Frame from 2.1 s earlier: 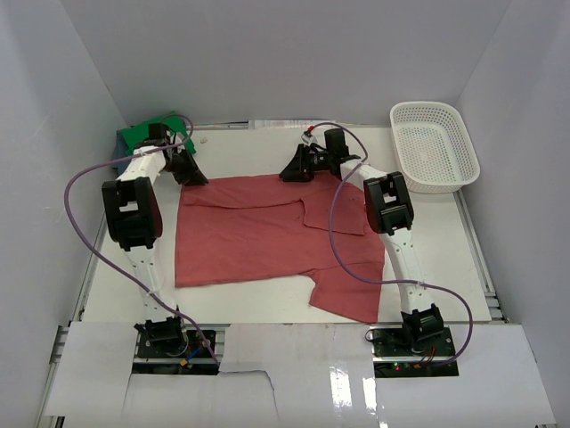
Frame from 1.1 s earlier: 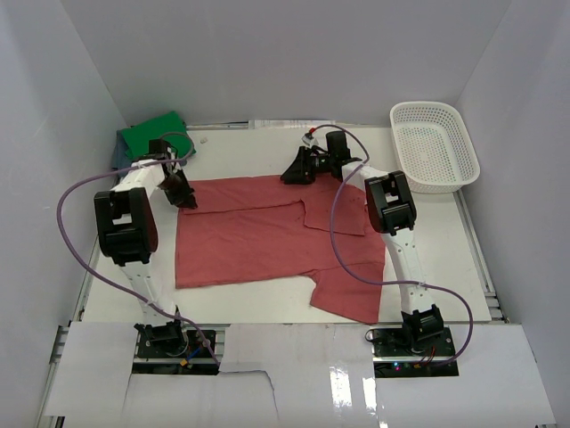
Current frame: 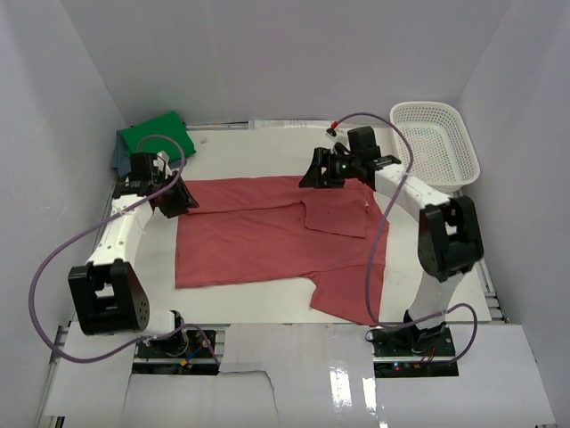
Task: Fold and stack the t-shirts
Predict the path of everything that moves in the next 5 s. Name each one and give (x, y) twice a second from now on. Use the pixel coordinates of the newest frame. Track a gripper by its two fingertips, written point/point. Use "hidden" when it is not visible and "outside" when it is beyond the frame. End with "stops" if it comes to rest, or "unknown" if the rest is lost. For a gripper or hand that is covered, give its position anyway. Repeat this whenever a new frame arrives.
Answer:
red t-shirt: (286, 235) (286, 235) (286, 235) (286, 235) (286, 235) (286, 222) (286, 209) (286, 202) stops
robot's left gripper: (189, 210)/(198, 205) (190, 234)/(203, 225) (195, 242)/(207, 233) (194, 211)/(207, 203) (201, 203)/(214, 196) (200, 195)/(213, 189) (204, 173)/(217, 167) (182, 151)/(207, 139) (176, 232)/(199, 215) (184, 250)/(203, 230) (177, 247)/(195, 227)
robot's right gripper: (299, 186)/(313, 187) (344, 249)/(368, 252) (350, 255)/(375, 258) (340, 223)/(364, 223) (333, 222)/(356, 221) (331, 215)/(353, 214) (330, 190)/(351, 191) (340, 167)/(364, 169) (356, 254)/(380, 260) (355, 275)/(371, 283) (358, 276)/(365, 280)

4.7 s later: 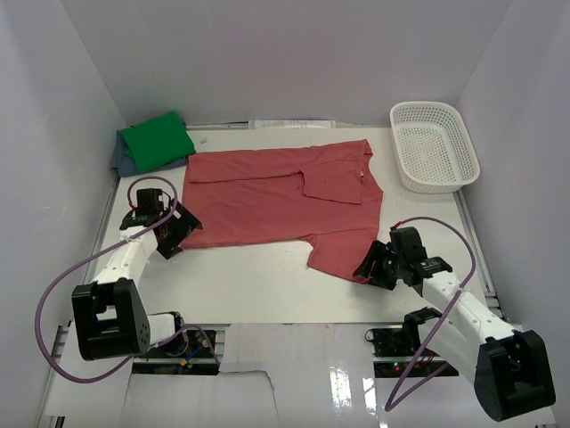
robot's left gripper: (182, 248)/(200, 228) (175, 248)/(193, 227) (175, 248)/(193, 227) (175, 248)/(193, 227) (174, 247)/(192, 227) (177, 249)/(192, 233) (182, 248)/(190, 239) (189, 244)/(189, 244) (184, 231)/(184, 231) stops
robot's right gripper: (355, 274)/(368, 281) (362, 278)/(365, 280) (359, 275)/(369, 280) (364, 279)/(372, 282) (365, 277)/(366, 277) (369, 269)/(369, 269) (370, 269)/(370, 269) (370, 269)/(370, 269) (370, 246)/(370, 246) (370, 229)/(370, 229) (368, 194)/(368, 194)

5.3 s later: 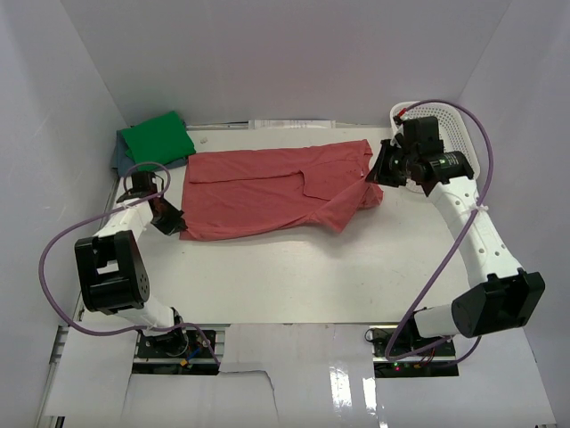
red t-shirt: (280, 189) (279, 183) (279, 180) stops
robot's left gripper: (186, 227)/(186, 227) (181, 197)/(181, 197) (180, 190)/(180, 190) (181, 184)/(181, 184) (181, 177)/(181, 177) (182, 178)/(182, 178) (183, 178)/(183, 178) (184, 176)/(184, 176) (185, 179)/(185, 179) (176, 188)/(190, 170) (170, 168)/(188, 151)
robot's right gripper: (368, 179)/(368, 179) (366, 164)/(366, 164) (363, 145)/(363, 145) (357, 141)/(357, 141) (356, 133)/(356, 133) (350, 131)/(350, 131) (351, 126)/(351, 126) (347, 130)/(347, 130) (343, 122)/(343, 122) (338, 117)/(354, 126) (354, 164)/(376, 173)

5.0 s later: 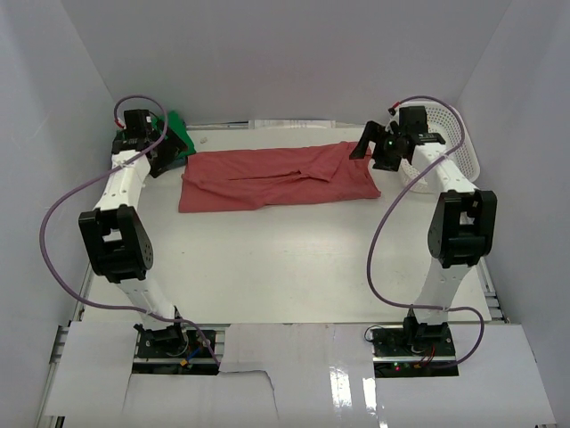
red t-shirt: (279, 177) (279, 177) (279, 177) (279, 176) (279, 176) (279, 176) (279, 183) (280, 197) (285, 211) stops
robot's left gripper: (167, 168)/(185, 150) (181, 195)/(199, 178) (185, 207)/(200, 190) (185, 214)/(201, 198) (183, 218)/(197, 203) (187, 212)/(191, 208) (187, 208)/(187, 208) (180, 222)/(180, 222) (179, 235)/(179, 235) (174, 244)/(183, 234) (179, 224)/(192, 212)
robot's right gripper: (351, 158)/(373, 167) (363, 188)/(386, 195) (364, 196)/(385, 204) (366, 191)/(376, 195) (369, 194)/(369, 194) (367, 191)/(367, 191) (366, 196)/(367, 196) (373, 221)/(373, 221) (382, 245)/(383, 245) (380, 237)/(402, 242) (356, 214)/(372, 219)

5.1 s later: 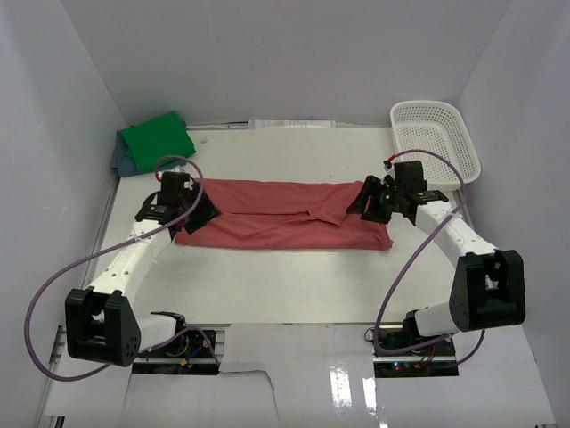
robot's left gripper: (205, 222)/(219, 212) (260, 217)/(275, 211) (277, 218)/(291, 212) (293, 227)/(307, 222) (290, 238)/(303, 234) (290, 239)/(303, 235) (289, 239)/(303, 235) (290, 241)/(304, 237) (294, 216)/(310, 213) (228, 196)/(242, 189) (225, 203)/(240, 199)
robot's right gripper: (348, 211)/(361, 217) (329, 214)/(340, 222) (327, 218)/(337, 226) (329, 221)/(340, 230) (331, 222)/(338, 228) (332, 214)/(332, 214) (315, 189)/(318, 191) (304, 167)/(317, 176) (322, 175)/(339, 181) (347, 228)/(347, 228) (353, 241)/(353, 241)

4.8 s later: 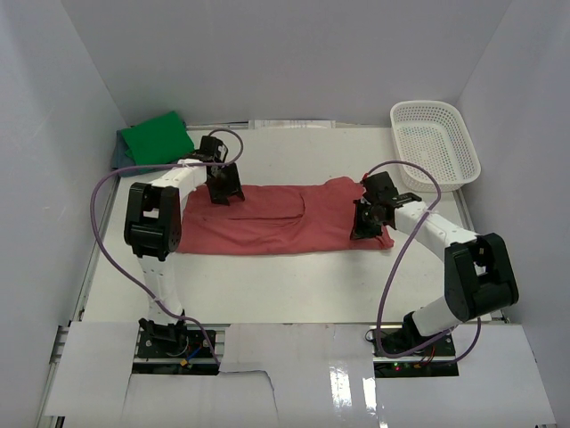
red t-shirt: (285, 218) (281, 214) (277, 211) (269, 210) (286, 222) (295, 237) (295, 240) (295, 240) (295, 240) (293, 238) (291, 227)
robot's left gripper: (229, 203)/(243, 198) (221, 204)/(236, 200) (213, 212)/(228, 209) (220, 233)/(237, 230) (252, 259)/(268, 257) (275, 292)/(292, 290) (275, 263)/(293, 260) (293, 178)/(300, 177) (296, 190)/(296, 190) (284, 185)/(284, 185) (271, 174)/(271, 174)
robot's right gripper: (352, 237)/(352, 237) (350, 237)/(350, 237) (344, 214)/(344, 214) (339, 182)/(339, 182) (335, 166)/(335, 166) (332, 159)/(333, 159) (334, 156)/(337, 160) (328, 167)/(328, 167) (324, 184)/(324, 184) (324, 189)/(324, 189) (315, 174)/(315, 174)

